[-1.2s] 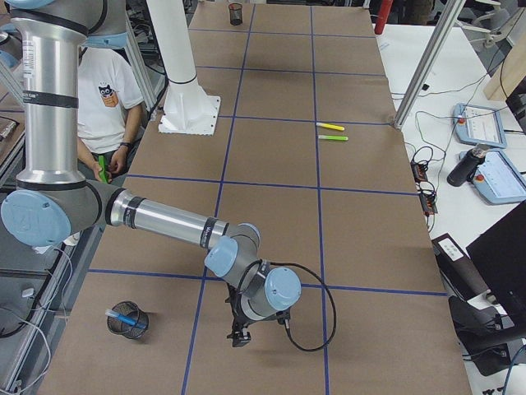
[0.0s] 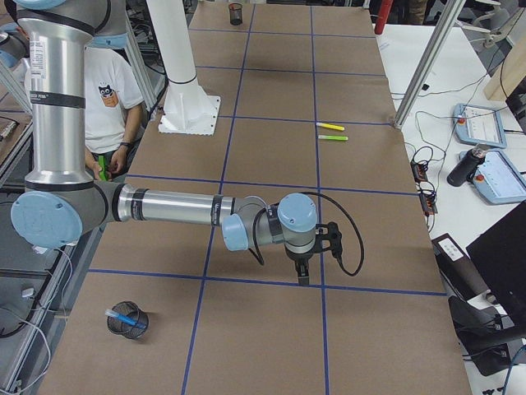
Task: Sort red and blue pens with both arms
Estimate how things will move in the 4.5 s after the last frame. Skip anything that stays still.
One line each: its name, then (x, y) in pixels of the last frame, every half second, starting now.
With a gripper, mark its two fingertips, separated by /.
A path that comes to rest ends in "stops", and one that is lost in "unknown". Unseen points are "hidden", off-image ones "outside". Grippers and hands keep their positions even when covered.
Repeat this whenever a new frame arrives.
robot's right gripper: (299, 251)/(303, 280) (302, 237)/(307, 264) (300, 239)/(305, 264) (291, 244)/(297, 269) (281, 232)/(285, 258) (273, 227)/(276, 253) (272, 225)/(274, 252) (269, 231)/(271, 258) stops

